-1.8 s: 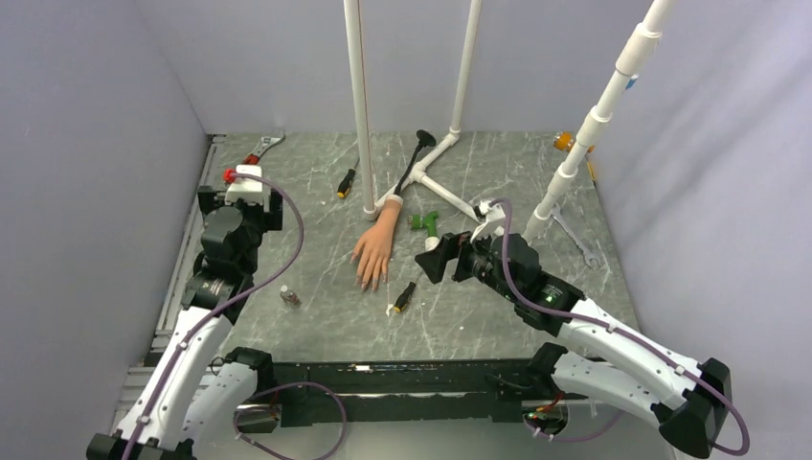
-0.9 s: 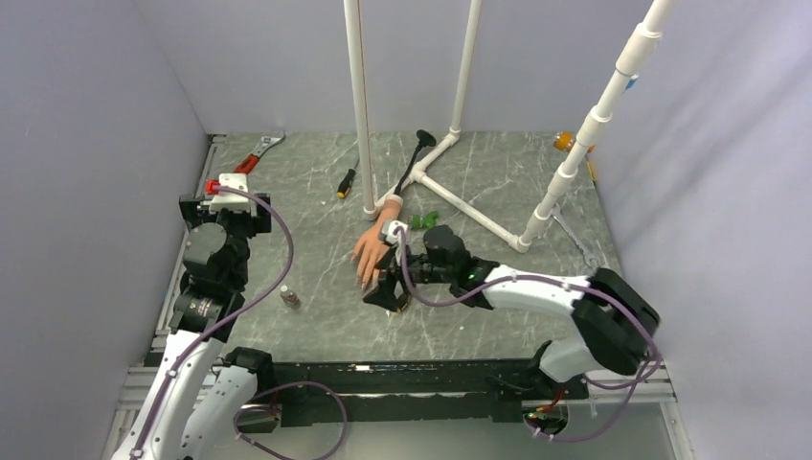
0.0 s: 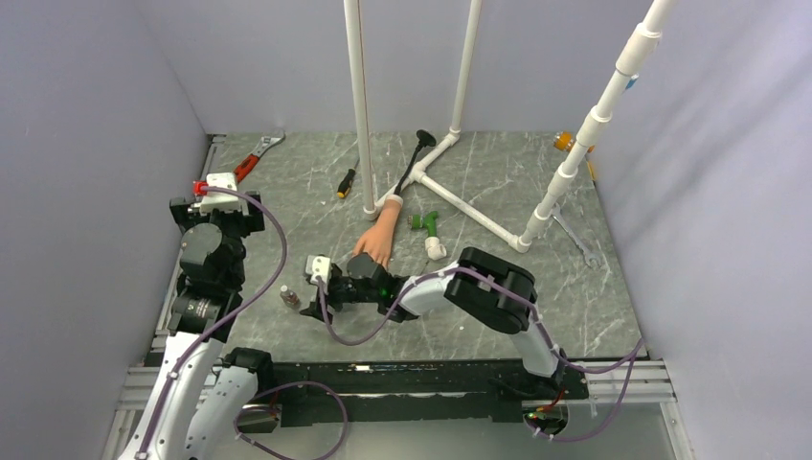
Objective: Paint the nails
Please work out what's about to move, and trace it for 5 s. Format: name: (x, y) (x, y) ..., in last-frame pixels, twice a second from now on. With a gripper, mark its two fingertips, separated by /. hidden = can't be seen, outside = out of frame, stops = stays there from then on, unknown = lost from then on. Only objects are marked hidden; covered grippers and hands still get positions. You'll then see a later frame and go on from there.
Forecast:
nail polish bottle with white cap: (289, 296) (289, 296) (289, 296) (289, 296) (290, 296) (296, 293) (336, 280) (387, 283) (387, 281) (379, 279) (370, 275)
robot's left gripper: (197, 198)/(245, 194) (197, 198)/(243, 193) (197, 198)/(244, 193) (197, 198)/(244, 193) (198, 198)/(245, 193) (203, 196)/(249, 193) (242, 188)/(287, 199) (314, 209)/(340, 242) (338, 244)/(349, 281) (355, 260)/(355, 293) (364, 266)/(362, 293)
robot's right gripper: (300, 313)/(306, 282) (289, 307)/(296, 283) (288, 302)/(292, 290) (289, 305)/(292, 294) (287, 301)/(289, 295) (298, 299)/(300, 292) (335, 287)/(338, 279) (388, 298)/(392, 290) (393, 283)/(395, 276) (379, 293)/(380, 286) (369, 289)/(370, 281)

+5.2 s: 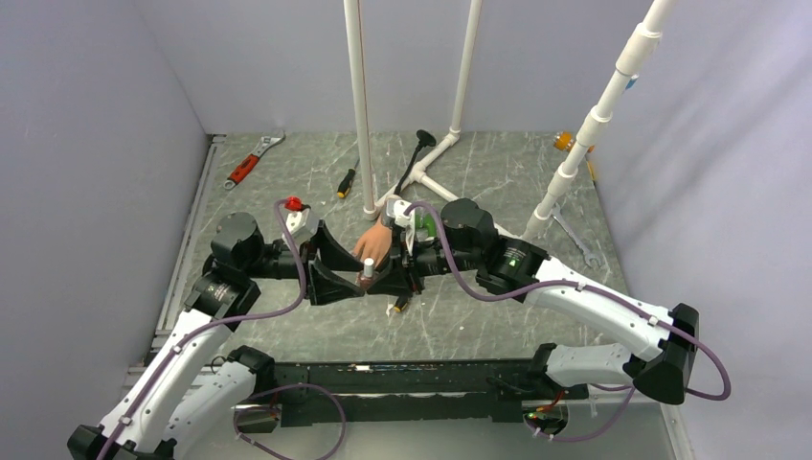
nail polish bottle with white cap: (367, 274) (367, 272) (368, 275) (369, 276) (370, 275) (374, 264) (379, 244) (382, 222) (385, 227) (387, 235) (387, 238)
robot's left gripper: (365, 269)/(364, 291) (367, 274)/(366, 286) (368, 268)/(366, 285) (369, 270)/(367, 285) (370, 276)/(370, 282) (372, 273)/(372, 276) (377, 247)/(377, 250) (378, 221)/(379, 224) (381, 232)/(382, 235) (384, 240)/(385, 243) (384, 241)/(385, 245)
robot's right gripper: (367, 287)/(368, 280) (366, 285)/(367, 277) (368, 288)/(368, 280) (367, 290)/(367, 281) (369, 289)/(369, 280) (369, 296)/(372, 273) (389, 289)/(401, 264) (400, 239)/(421, 228) (400, 222)/(423, 210) (403, 222)/(422, 208) (395, 219)/(411, 209)

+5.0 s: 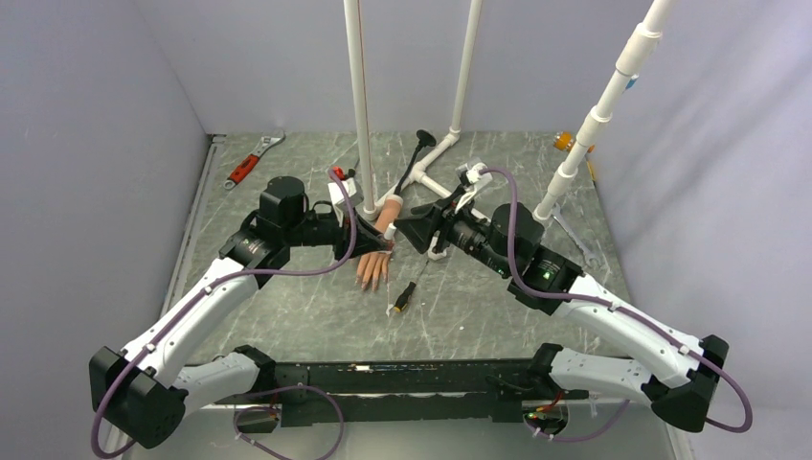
nail polish bottle with white cap: (387, 238) (387, 237) (386, 236) (386, 238) (387, 248) (388, 255) (388, 247) (384, 235) (379, 230) stops
robot's left gripper: (384, 241)/(385, 245) (384, 241)/(385, 244) (383, 238)/(384, 241) (383, 238)/(384, 241) (385, 247)/(385, 250) (385, 263)/(384, 266) (385, 251)/(385, 255) (379, 235)/(380, 238) stops
robot's right gripper: (395, 219)/(411, 209) (390, 223)/(404, 214) (383, 226)/(395, 219) (383, 227)/(387, 225) (385, 239)/(388, 235) (384, 257)/(386, 251) (385, 273)/(398, 246) (400, 241)/(423, 225) (382, 214)/(411, 207) (377, 204)/(409, 200) (371, 209)/(404, 204)

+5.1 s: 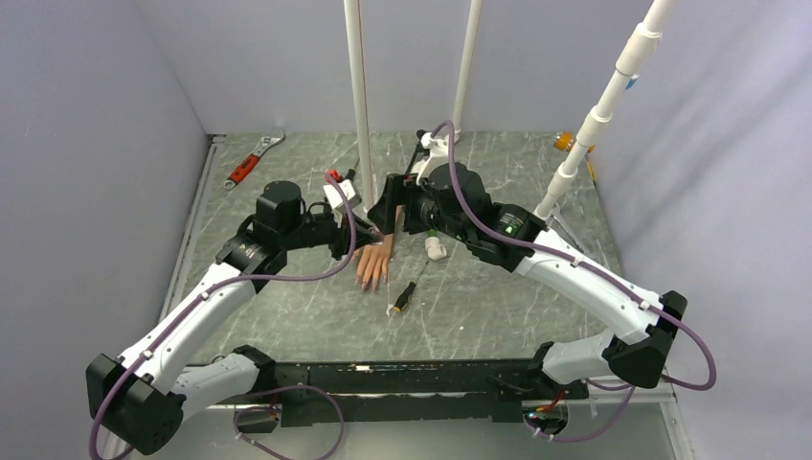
nail polish bottle with white cap: (377, 233) (376, 233) (376, 237) (377, 246) (378, 260) (379, 257) (379, 240) (375, 231) (374, 230) (374, 232) (375, 238)
robot's left gripper: (376, 234)/(377, 237) (372, 235)/(374, 238) (372, 238)/(374, 241) (375, 246)/(376, 249) (376, 263)/(376, 266) (378, 264)/(379, 268) (373, 239)/(375, 242) stops
robot's right gripper: (370, 212)/(403, 207) (369, 219)/(394, 214) (369, 229)/(376, 227) (372, 240)/(376, 237) (370, 259)/(373, 253) (371, 261)/(387, 236) (373, 267)/(390, 243) (378, 232)/(400, 220) (371, 223)/(386, 217) (368, 219)/(376, 216) (370, 225)/(374, 223)

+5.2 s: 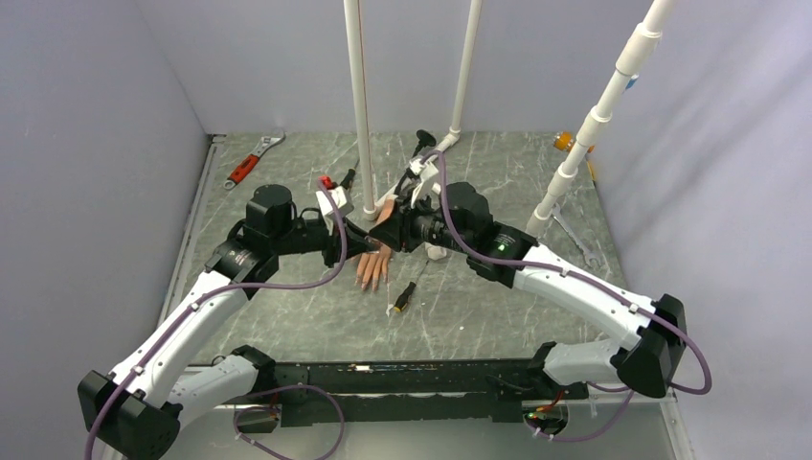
nail polish bottle with white cap: (376, 240) (379, 248) (383, 256) (380, 241) (376, 235) (376, 234) (376, 235) (380, 248) (382, 260) (383, 254) (379, 236)
robot's left gripper: (373, 242)/(374, 245) (377, 264)/(377, 268) (379, 261)/(379, 265) (375, 241)/(377, 245) (374, 237)/(375, 241) (373, 236)/(374, 239) (373, 237)/(374, 240) (377, 251)/(378, 255) (379, 267)/(379, 270) (380, 259)/(380, 263) (373, 237)/(374, 241)
robot's right gripper: (371, 232)/(375, 229) (374, 256)/(376, 251) (379, 252)/(397, 227) (371, 235)/(401, 216) (372, 224)/(396, 214) (371, 224)/(385, 218) (373, 226)/(378, 224) (377, 242)/(380, 238) (375, 263)/(381, 251) (375, 274)/(394, 241) (381, 244)/(408, 222)

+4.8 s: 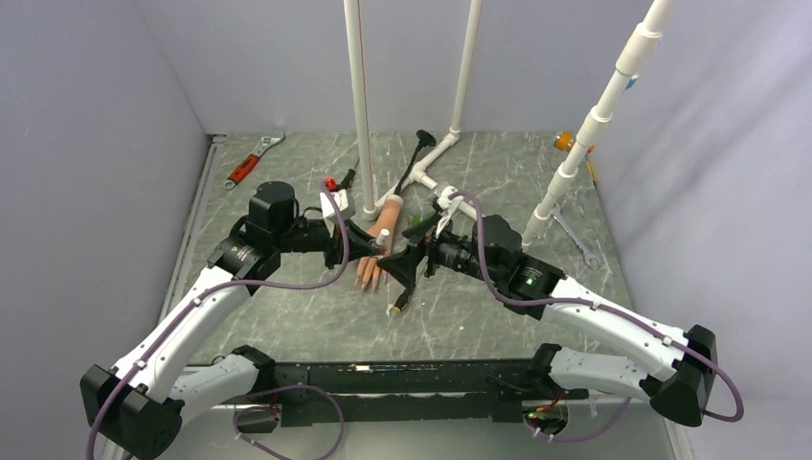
nail polish bottle with white cap: (382, 243) (374, 228) (371, 225) (370, 225) (369, 226) (371, 237) (373, 247) (374, 248) (374, 243) (373, 237) (373, 234)
robot's left gripper: (377, 246)/(377, 250) (370, 231)/(371, 234) (367, 227)/(369, 230) (367, 226)/(369, 230) (367, 228)/(368, 231) (371, 242)/(372, 245) (373, 253)/(374, 256) (376, 258)/(376, 262) (376, 257)/(377, 261) (372, 241)/(374, 244) (370, 236)/(371, 239)
robot's right gripper: (378, 259)/(402, 232) (378, 219)/(404, 206) (367, 208)/(387, 203) (367, 210)/(378, 207) (366, 215)/(371, 213) (367, 229)/(372, 226) (368, 242)/(372, 237) (363, 251)/(378, 230) (363, 249)/(390, 219) (365, 236)/(398, 213) (374, 224)/(390, 216)

